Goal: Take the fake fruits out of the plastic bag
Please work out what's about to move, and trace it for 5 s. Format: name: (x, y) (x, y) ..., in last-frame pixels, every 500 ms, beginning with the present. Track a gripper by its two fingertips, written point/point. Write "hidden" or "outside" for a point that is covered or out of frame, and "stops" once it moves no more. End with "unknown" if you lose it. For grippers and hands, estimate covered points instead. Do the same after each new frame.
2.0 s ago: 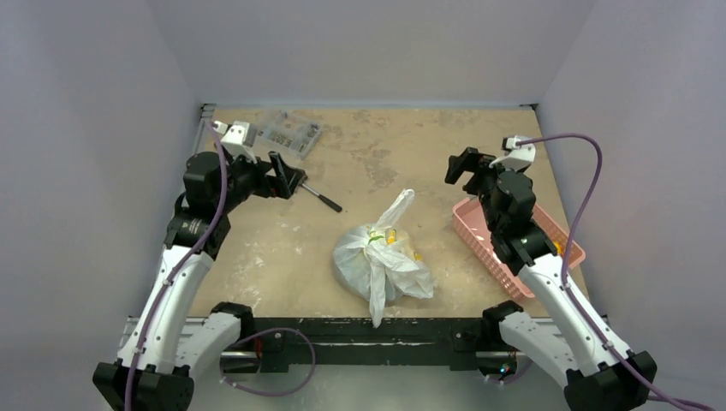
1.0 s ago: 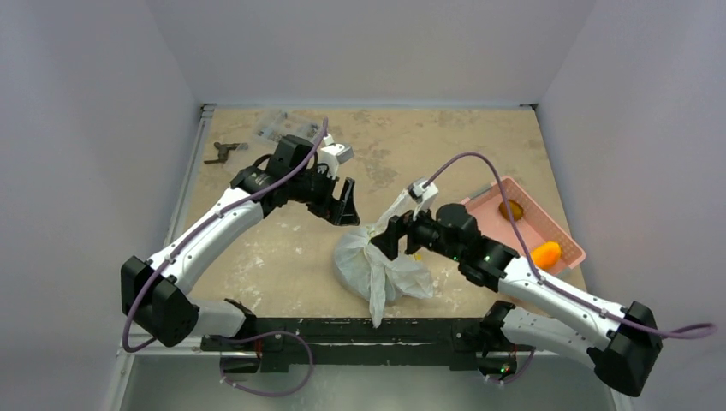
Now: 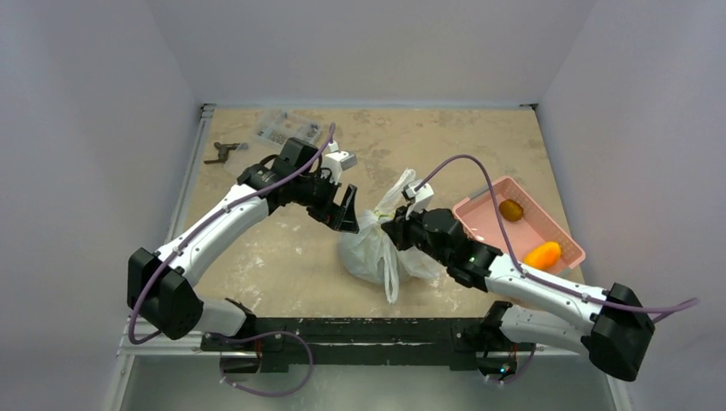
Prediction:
white plastic bag: (383, 244) (375, 244) (369, 242) (370, 233) (369, 235) (369, 236) (363, 241) (358, 244) (362, 235) (359, 233) (355, 232)
robot's left gripper: (339, 217)/(359, 229) (347, 228)/(363, 238) (337, 215)/(337, 215) (330, 206)/(330, 206) (334, 209)/(335, 210) (334, 210)/(335, 210) (325, 198)/(346, 209) (340, 211)/(342, 212) (320, 194)/(320, 194) (326, 196)/(326, 196) (327, 196)/(327, 196)
robot's right gripper: (382, 225)/(383, 225) (369, 229)/(370, 228) (383, 214)/(384, 213) (398, 212)/(403, 211) (361, 210)/(384, 194) (375, 214)/(378, 211) (353, 220)/(354, 219) (357, 220)/(358, 219) (401, 200)/(402, 200) (385, 205)/(407, 195) (377, 193)/(385, 189)

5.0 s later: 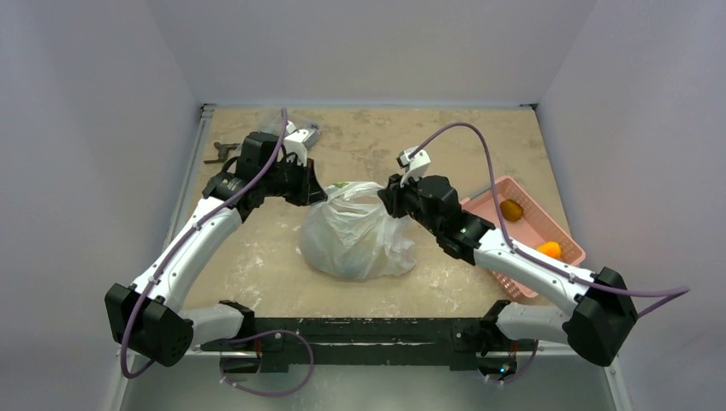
white plastic bag: (355, 232) (351, 223) (347, 229) (347, 232) (349, 233) (347, 230) (338, 229) (336, 227) (331, 225) (327, 223) (315, 226)
robot's left gripper: (326, 196)/(327, 196) (316, 189)/(317, 189) (319, 184)/(342, 201) (328, 173)/(352, 203) (361, 196)/(363, 200) (276, 154)/(277, 155) (270, 155)/(270, 155) (273, 154)/(274, 154) (268, 153)/(269, 153) (247, 153)/(248, 153) (259, 152)/(259, 152)
robot's right gripper: (380, 191)/(385, 189) (408, 193)/(409, 193) (388, 204)/(390, 204) (374, 214)/(375, 213) (373, 210)/(374, 209) (411, 199)/(412, 199) (377, 194)/(388, 188) (344, 175)/(369, 157) (354, 156)/(355, 155) (373, 178)/(374, 177) (352, 245)/(357, 233)

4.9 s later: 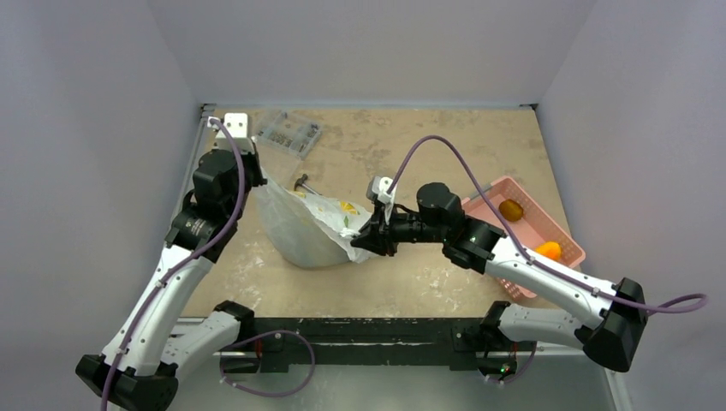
white plastic bag: (312, 226) (325, 226) (324, 230) (325, 232) (326, 232) (326, 232) (326, 232) (326, 232) (338, 228) (352, 226) (369, 220)
robot's left gripper: (255, 152)/(256, 152) (268, 155)/(268, 155) (264, 155)/(265, 155) (269, 155)/(270, 156) (270, 156)/(271, 156) (271, 156)/(272, 156) (272, 156)/(273, 156) (273, 156)/(274, 157) (265, 154)/(296, 163) (276, 155)/(311, 169) (278, 154)/(313, 170)
robot's right gripper: (351, 242)/(352, 238) (340, 212)/(361, 178) (312, 160)/(339, 128) (311, 204)/(324, 185) (318, 218)/(328, 206) (325, 200)/(327, 198) (302, 203)/(318, 185) (306, 203)/(309, 199) (340, 190)/(342, 190) (362, 179)/(363, 179) (374, 167)/(375, 167)

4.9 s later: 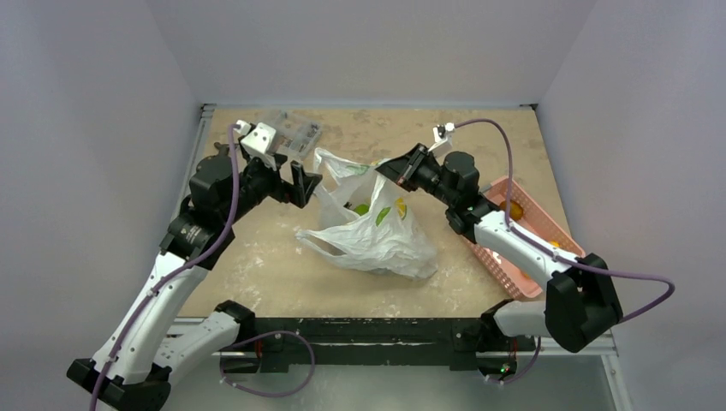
white plastic bag: (369, 221) (369, 218) (368, 213) (361, 201) (357, 200) (357, 204) (352, 204) (342, 202) (335, 201) (331, 200) (325, 204)
yellow fake lemon: hidden hidden hidden (363, 209) hidden hidden hidden hidden hidden hidden (335, 227)
robot's left gripper: (287, 156)/(320, 174) (304, 158)/(332, 174) (327, 196)/(355, 194) (337, 197)/(340, 196) (326, 178)/(327, 178) (329, 182)/(330, 182) (323, 183)/(323, 183) (291, 187)/(321, 190) (305, 232)/(321, 213) (329, 229)/(338, 206) (311, 219)/(311, 219)
robot's right gripper: (375, 165)/(376, 166) (374, 170)/(375, 171) (376, 164)/(376, 165) (375, 170)/(376, 170) (389, 167)/(406, 163) (349, 173)/(381, 148) (361, 235)/(363, 234) (351, 240)/(353, 240) (346, 241)/(347, 240) (346, 251)/(347, 250) (336, 275)/(340, 270)

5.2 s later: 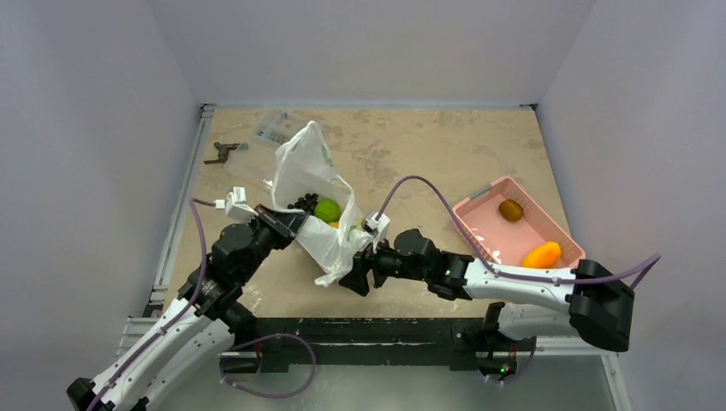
white plastic bag: (321, 207) (328, 206) (337, 207) (336, 213) (333, 216) (333, 218) (341, 227) stops
robot's left gripper: (306, 213)/(306, 213) (315, 208)/(315, 208) (320, 204)/(320, 204) (319, 201)/(320, 201) (315, 210)/(316, 210) (312, 219)/(312, 218) (283, 222)/(283, 222) (298, 222)/(298, 222) (302, 222)/(303, 222) (307, 222)/(307, 222) (308, 235)/(315, 233)
robot's right gripper: (339, 281)/(354, 263) (345, 245)/(372, 223) (337, 242)/(350, 230) (357, 263)/(360, 261) (347, 240)/(375, 223) (352, 220)/(363, 218) (400, 187)/(402, 187) (373, 207)/(401, 188) (335, 276)/(344, 235) (332, 244)/(347, 217) (324, 286)/(324, 285)

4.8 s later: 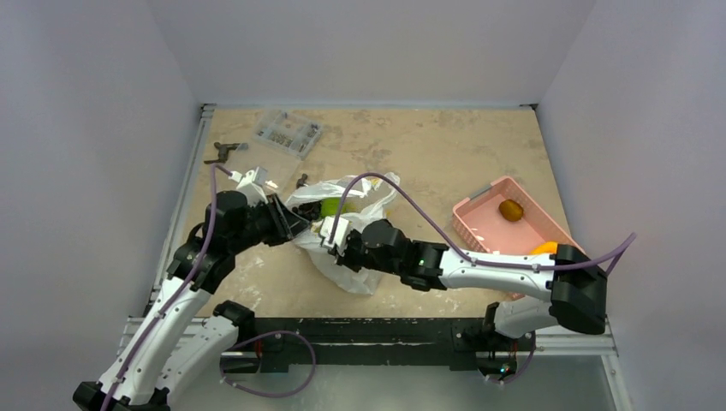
white plastic bag: (344, 230) (336, 232) (329, 234) (328, 241) (332, 250) (334, 254) (336, 253) (335, 252) (335, 248) stops
yellow fake lemon: hidden hidden (332, 233) (334, 233) (336, 234) (337, 233) hidden hidden hidden (351, 233) (431, 215)
robot's left gripper: (305, 224)/(309, 223) (307, 239)/(307, 239) (304, 247)/(304, 247) (305, 248)/(306, 248) (308, 261)/(308, 261) (308, 265)/(308, 265) (307, 266)/(308, 266) (305, 268)/(306, 268) (304, 265)/(304, 265) (302, 251)/(303, 250) (301, 251)/(301, 251)
robot's right gripper: (327, 250)/(327, 249) (329, 306)/(329, 305) (338, 312)/(339, 289) (313, 251)/(316, 246) (341, 267)/(343, 265) (331, 253)/(346, 242) (322, 239)/(348, 222) (329, 238)/(343, 228) (318, 242)/(334, 226) (349, 238)/(365, 221) (455, 199)/(475, 208)

